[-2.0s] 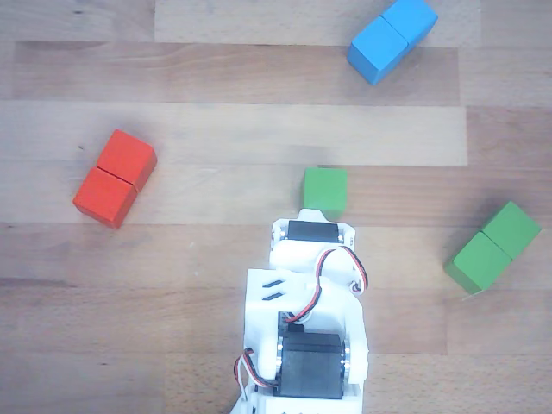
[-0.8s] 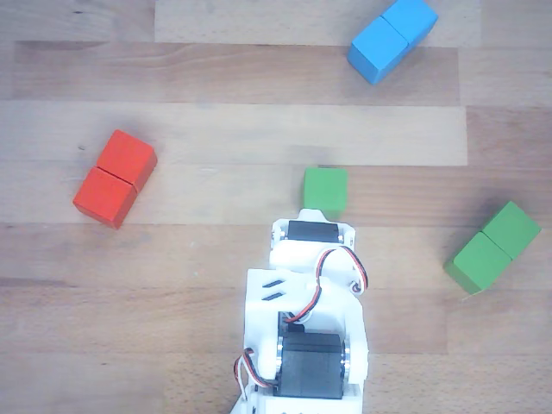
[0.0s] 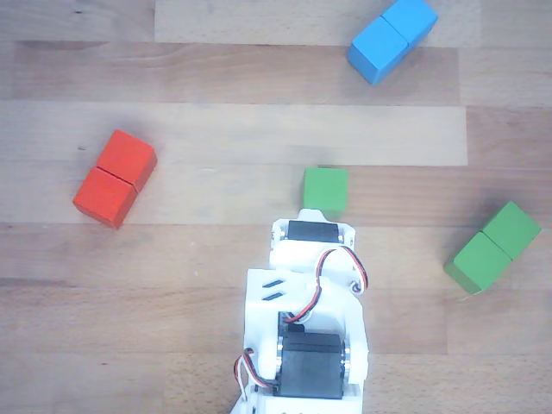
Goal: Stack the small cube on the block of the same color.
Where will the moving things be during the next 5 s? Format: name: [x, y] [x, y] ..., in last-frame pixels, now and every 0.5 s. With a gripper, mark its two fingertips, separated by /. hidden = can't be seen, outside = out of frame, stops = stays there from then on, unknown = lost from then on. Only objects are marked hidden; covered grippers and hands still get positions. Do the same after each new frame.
white robot gripper: [310, 254]/[310, 245] [314, 233]/[315, 224] [315, 228]/[316, 208] [315, 223]/[317, 193] [316, 217]/[317, 177] [314, 218]/[316, 165] [319, 217]/[322, 161] [326, 217]/[331, 164] [325, 216]/[329, 168] [325, 214]/[328, 172] [324, 213]/[328, 173]

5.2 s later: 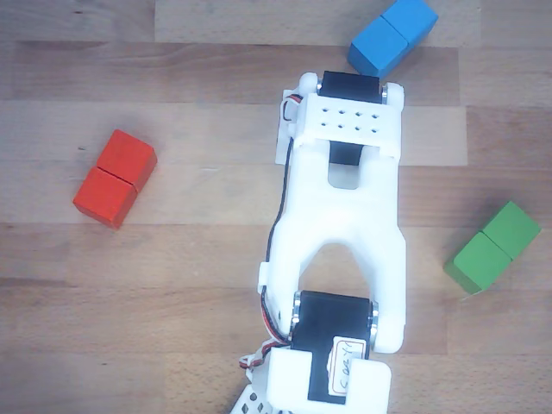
white robot gripper: [324, 213]/[328, 173] [399, 177]/[414, 137] [461, 216]/[488, 181] [498, 239]/[532, 208] [496, 238]/[529, 209] [495, 238]/[528, 209] [490, 241]/[538, 198] [460, 194]/[499, 139] [386, 175]/[405, 128] [302, 166]/[301, 131] [305, 206]/[304, 182]

